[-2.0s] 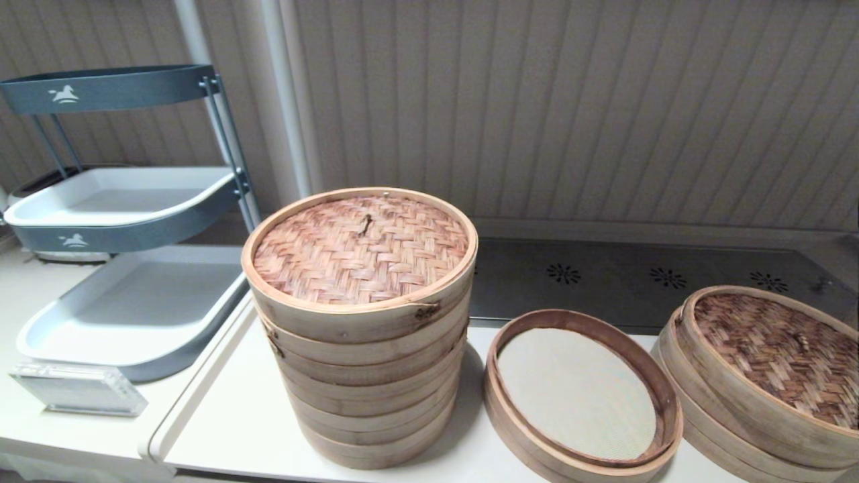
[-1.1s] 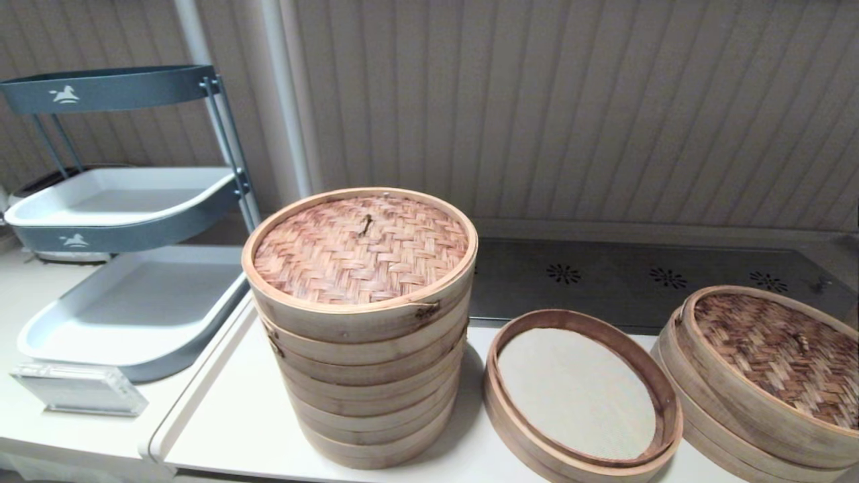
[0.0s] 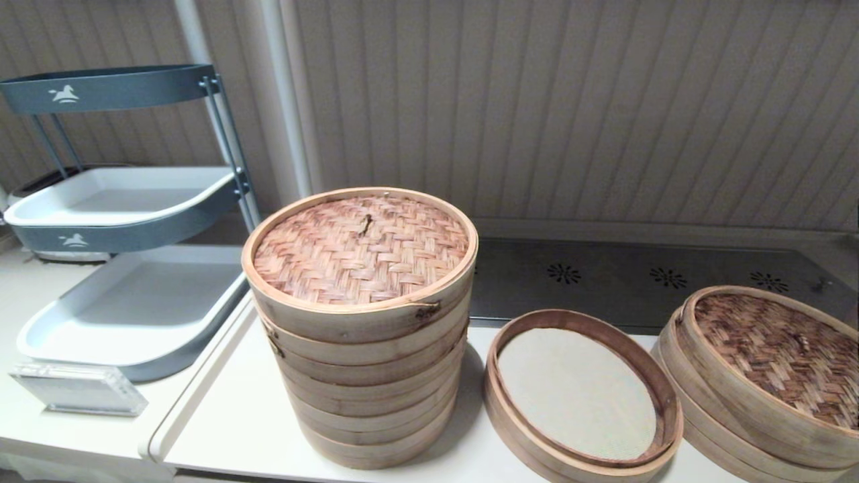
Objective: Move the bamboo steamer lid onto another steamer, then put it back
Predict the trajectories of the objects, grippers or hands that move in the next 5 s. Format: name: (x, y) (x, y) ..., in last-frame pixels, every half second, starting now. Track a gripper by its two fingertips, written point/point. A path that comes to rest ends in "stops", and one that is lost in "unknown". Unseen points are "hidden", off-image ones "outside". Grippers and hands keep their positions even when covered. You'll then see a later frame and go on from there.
woven bamboo steamer lid: (788, 372) (788, 372) (788, 372) (788, 372) (788, 372) (788, 372) (788, 372) (789, 371) (801, 357) (805, 351) (782, 351)
robot's right gripper: outside outside (801, 293)/outside (772, 316)/(850, 339) (759, 328)/(842, 350) (771, 336)/(833, 353) (798, 347)/(802, 348) (801, 340)/(805, 341) (813, 323)/(818, 324) (819, 313)/(823, 315) (793, 311)/(797, 312)

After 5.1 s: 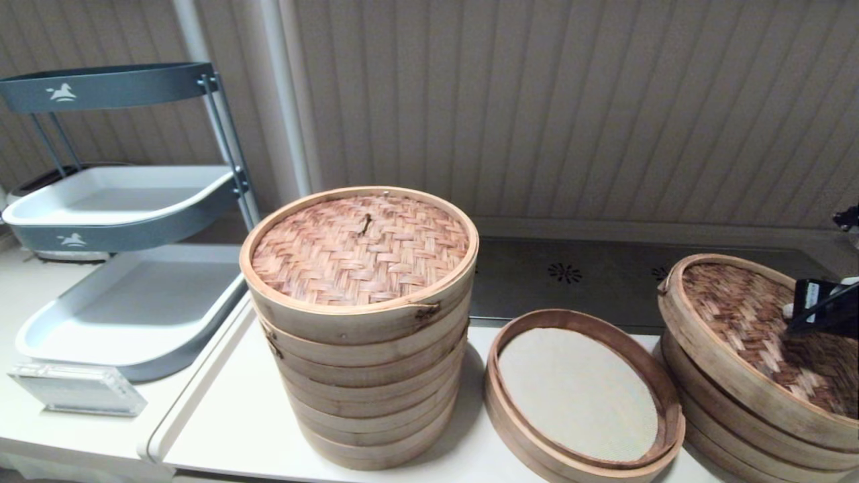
woven bamboo steamer lid: (778, 352) (729, 348) (693, 361) (658, 375) (629, 385) (619, 382) (613, 378) (610, 371) (608, 368) (603, 371) (600, 375)
robot's right gripper: (785, 310)/(790, 311) (728, 302)/(732, 302) (685, 310)/(690, 310) (636, 331)/(640, 331) (619, 340)/(623, 339) (601, 337)/(605, 336) (594, 339)/(598, 338) (598, 328)/(602, 328) (600, 321)/(604, 320) (594, 328)/(598, 328) (589, 332)/(592, 332)

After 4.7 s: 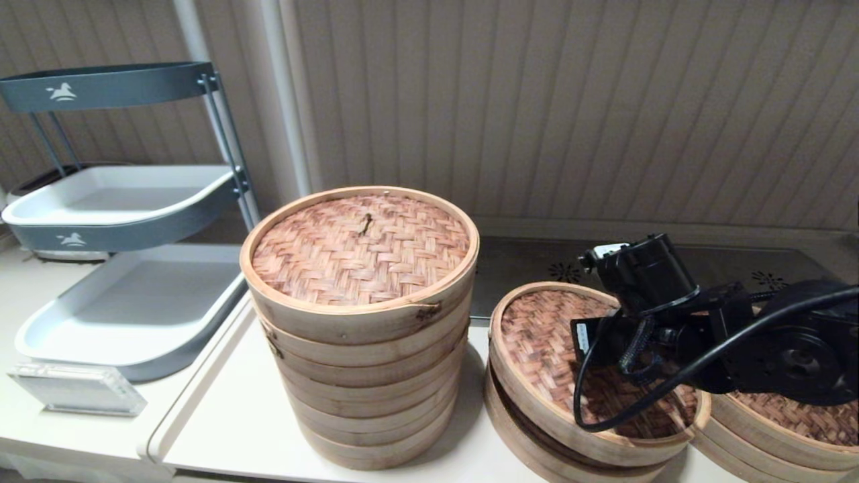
robot's right gripper: (590, 330)/(593, 329) (589, 335)/(592, 334) (591, 341)/(594, 340) (587, 346)/(591, 345) (585, 344)/(589, 343) (583, 347)/(587, 346) (570, 340)/(616, 335) (627, 305)/(677, 303) (854, 317)/(858, 317) outside/(587, 184) outside

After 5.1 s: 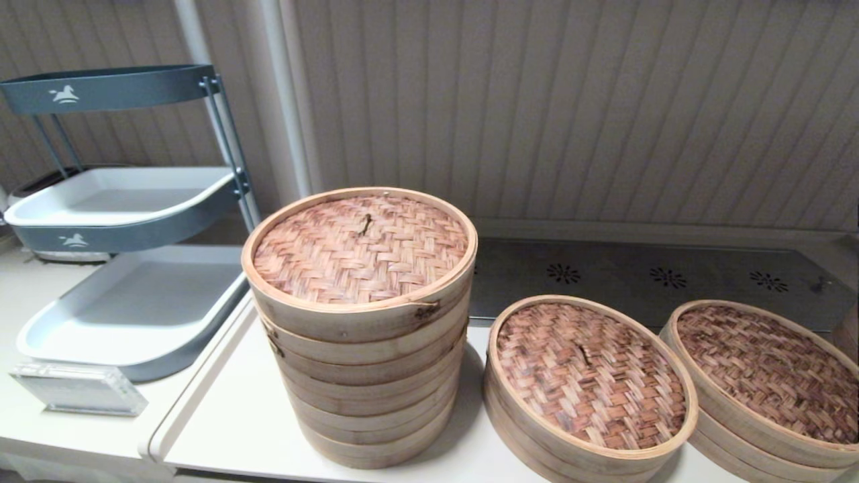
robot's right gripper: outside outside outside outside outside outside (771, 358)/(774, 357) (655, 366)/(665, 364) (615, 371)/(663, 361) (585, 359)/(647, 347) (569, 360)/(635, 348)

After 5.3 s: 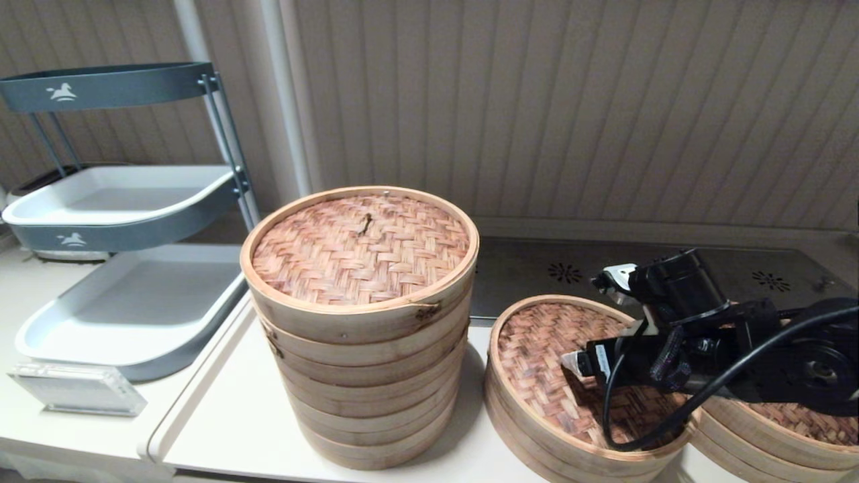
woven bamboo steamer lid: (593, 386) (593, 386) (596, 386) (597, 385) (602, 381) (610, 370) (626, 355) (649, 337) (695, 324) (748, 323) (772, 343)
robot's right gripper: (565, 360)/(632, 348) (561, 360)/(628, 347) (576, 355)/(606, 349) (588, 355)/(591, 354) (593, 343)/(596, 342) (601, 326)/(604, 326) (621, 313)/(624, 313) (640, 291)/(643, 291) (688, 277)/(692, 277) (751, 278)/(756, 278) (788, 297)/(792, 297)

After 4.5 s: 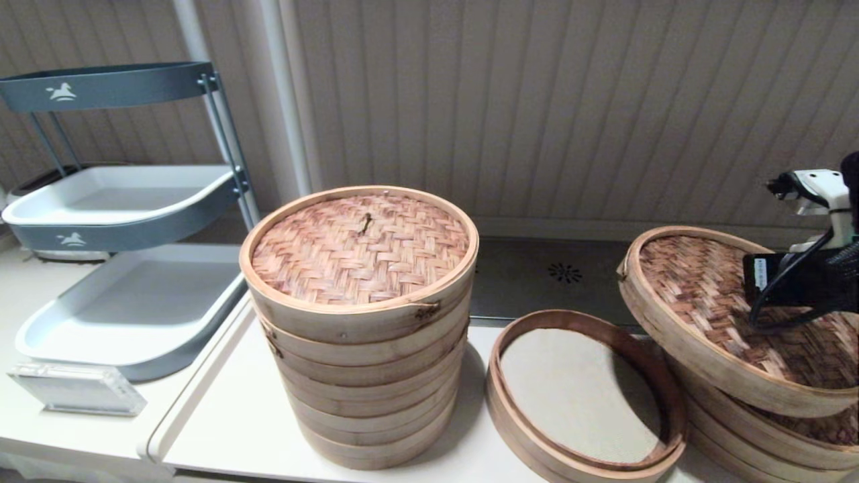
woven bamboo steamer lid: (746, 322) (771, 342) (786, 356) (787, 360) (789, 365) stops
robot's right gripper: (747, 277)/(752, 277) (786, 295)/(791, 295) (798, 317)/(803, 318) (801, 315)/(806, 316) (804, 323)/(809, 323) (804, 330)/(809, 331) (800, 333)/(805, 333) (798, 335)/(802, 335) (778, 328)/(821, 333) (776, 310)/(854, 320) (827, 304)/outside

